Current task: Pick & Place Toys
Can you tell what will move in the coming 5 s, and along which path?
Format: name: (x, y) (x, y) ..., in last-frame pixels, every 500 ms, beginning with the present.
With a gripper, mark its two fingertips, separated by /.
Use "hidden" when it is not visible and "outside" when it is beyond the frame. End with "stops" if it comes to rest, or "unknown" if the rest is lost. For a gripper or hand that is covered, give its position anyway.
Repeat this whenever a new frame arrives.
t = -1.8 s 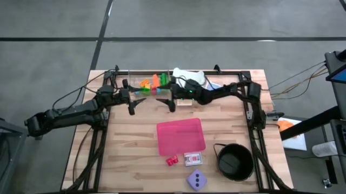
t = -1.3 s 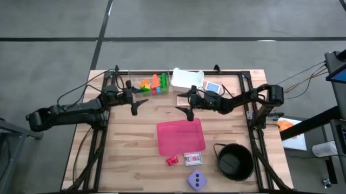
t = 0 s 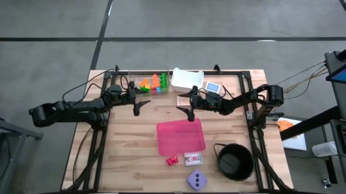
pink tray: (181, 137) (181, 137) (181, 137) (181, 137) (181, 137) (181, 137) (181, 137) (181, 137) (183, 134) (183, 134) (186, 132)
robot's left gripper: (149, 93)/(151, 101) (150, 96)/(151, 104) (152, 124)/(149, 133) (151, 132)/(148, 141) (153, 137)/(150, 147) (165, 154)/(161, 164) (167, 161)/(164, 171) (167, 161)/(166, 171) (170, 153)/(169, 163) (170, 154)/(170, 163) (173, 154)/(173, 164)
robot's right gripper: (176, 107)/(178, 96) (176, 107)/(178, 96) (177, 115)/(177, 104) (173, 126)/(171, 115) (173, 125)/(172, 113) (184, 119)/(184, 107) (187, 117)/(188, 105) stops

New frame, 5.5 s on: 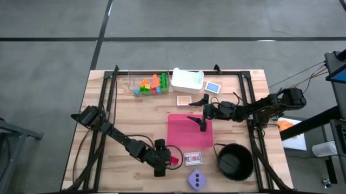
red toy block: (173, 160) (174, 160) (175, 158) (173, 158) (169, 152) (161, 128) (155, 97) (152, 79) (154, 78) (155, 81) (155, 81)
robot's left gripper: (170, 154)/(170, 163) (171, 153)/(171, 162) (172, 154)/(172, 159) (171, 154)/(170, 159) (168, 151)/(168, 156) (160, 130)/(160, 136) (153, 95)/(154, 99) (150, 79)/(152, 82) (151, 77)/(154, 81) (151, 76)/(156, 82) (151, 87)/(152, 96)
robot's right gripper: (187, 116)/(188, 105) (187, 116)/(188, 105) (187, 116)/(188, 105) (187, 117)/(188, 105) (187, 117)/(188, 105) (187, 117)/(188, 106) (185, 118)/(186, 107) (180, 114)/(182, 102) stops

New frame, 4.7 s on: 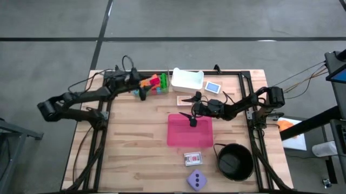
robot's left gripper: (152, 77)/(155, 85) (150, 94)/(151, 103) (147, 98)/(147, 108) stops
robot's right gripper: (179, 112)/(181, 101) (179, 112)/(181, 101) (179, 117)/(179, 106) (186, 110)/(187, 99) (190, 109)/(190, 98) (198, 106)/(199, 95) (198, 105)/(200, 95) (196, 103)/(198, 93) (200, 96)/(206, 88) (212, 95)/(217, 86) (215, 97)/(218, 89)

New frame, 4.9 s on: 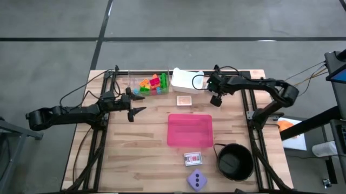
blue card deck: hidden hidden hidden (214, 89) (214, 89) (214, 90) (215, 90) (214, 90) (210, 95) (207, 102) (207, 101)
robot's right gripper: (215, 97)/(219, 88) (215, 97)/(217, 91) (217, 94)/(217, 94) (217, 94)/(217, 94) (215, 92)/(215, 92) (211, 94)/(214, 89) (213, 95)/(218, 86) (210, 97)/(215, 89) (206, 105)/(207, 101) (207, 100)/(208, 97) (210, 103)/(211, 99)

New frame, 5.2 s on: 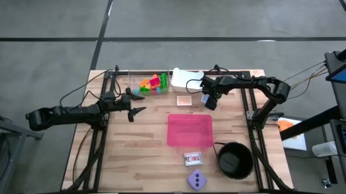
robot's right gripper: (213, 101)/(214, 97) (214, 96)/(216, 92) (206, 103)/(206, 99) (206, 102)/(207, 98) (207, 103)/(207, 99) (207, 102)/(207, 102) (207, 101)/(207, 101) (207, 100)/(207, 100) (206, 101)/(209, 94) (202, 99)/(204, 95) (200, 99)/(200, 99)

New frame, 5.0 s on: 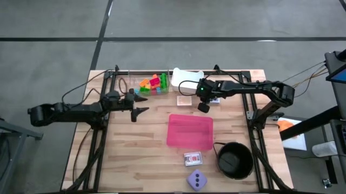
red toy block: (155, 81) (155, 81) (155, 81) (154, 82) (150, 85) (149, 86) (148, 88) hidden hidden (144, 94) (143, 94)
clear bin of toy blocks: (149, 84) (149, 84) (150, 84) (150, 85) (148, 87) (147, 88) (146, 89) (145, 91) stops
robot's left gripper: (148, 100)/(149, 108) (159, 102)/(159, 103) (167, 101)/(167, 101) (169, 101)/(169, 101) (170, 104)/(170, 104) (170, 104)/(170, 104) (172, 103)/(172, 103) (173, 103)/(173, 103) (173, 97)/(173, 97) (166, 98)/(166, 98) (152, 105)/(152, 105)
robot's right gripper: (200, 99)/(200, 99) (198, 101)/(198, 101) (195, 102)/(195, 102) (194, 101)/(194, 101) (190, 102)/(190, 102) (187, 102)/(187, 102) (191, 104)/(191, 104) (192, 104)/(192, 104) (188, 99)/(188, 99) (185, 99)/(185, 99) (199, 99)/(199, 99)

